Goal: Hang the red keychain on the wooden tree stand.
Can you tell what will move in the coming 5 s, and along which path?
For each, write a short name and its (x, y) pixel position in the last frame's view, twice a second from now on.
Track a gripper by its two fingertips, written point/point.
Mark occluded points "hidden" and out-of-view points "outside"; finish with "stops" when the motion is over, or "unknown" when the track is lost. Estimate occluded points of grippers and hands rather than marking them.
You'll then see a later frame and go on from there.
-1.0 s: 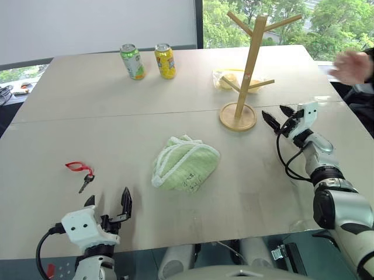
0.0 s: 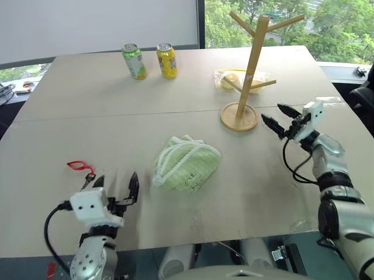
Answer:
light green towel: (186, 164) (188, 164) (188, 164) (191, 164) (200, 167) (174, 147) (126, 119) (108, 108) stops
left gripper: (103, 175)/(135, 171) (142, 160)/(162, 161) (176, 151)/(183, 154) (185, 152)/(189, 155) (189, 157)/(191, 159) (161, 137)/(164, 136) (112, 108)/(117, 104) (85, 115)/(102, 104) (80, 150)/(103, 133) (75, 184)/(103, 163) (80, 182)/(103, 165)
right gripper: (261, 113)/(277, 104) (260, 156)/(270, 136) (261, 186)/(268, 160) (260, 192)/(268, 165) (259, 188)/(268, 162) (257, 184)/(267, 158) (255, 177)/(265, 152) (253, 174)/(262, 148) (252, 170)/(257, 143) (250, 166)/(252, 139) (250, 167)/(252, 139)

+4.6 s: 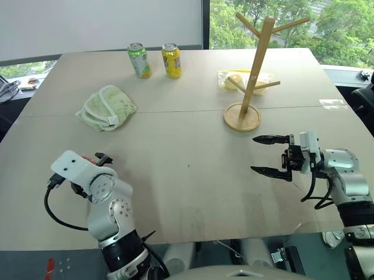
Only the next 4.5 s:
red keychain with key: (87, 170) hidden hidden hidden hidden (221, 76) (242, 80) (252, 83) (254, 87) (256, 90)
left gripper: (76, 183)/(104, 162) (81, 182)/(103, 166) (87, 179)/(101, 170) (93, 176)/(96, 174) (108, 159)/(111, 157) (198, 97)/(202, 98) (235, 87)/(239, 89) (243, 87)/(250, 91) (240, 86)/(255, 94) (237, 84)/(260, 96)
right gripper: (250, 167)/(252, 139) (249, 167)/(251, 139) (249, 167)/(250, 139) (247, 168)/(250, 140) (245, 163)/(251, 136) (283, 125)/(296, 106) (292, 117)/(307, 96) (292, 113)/(309, 89) (291, 112)/(308, 87) (290, 112)/(307, 86)

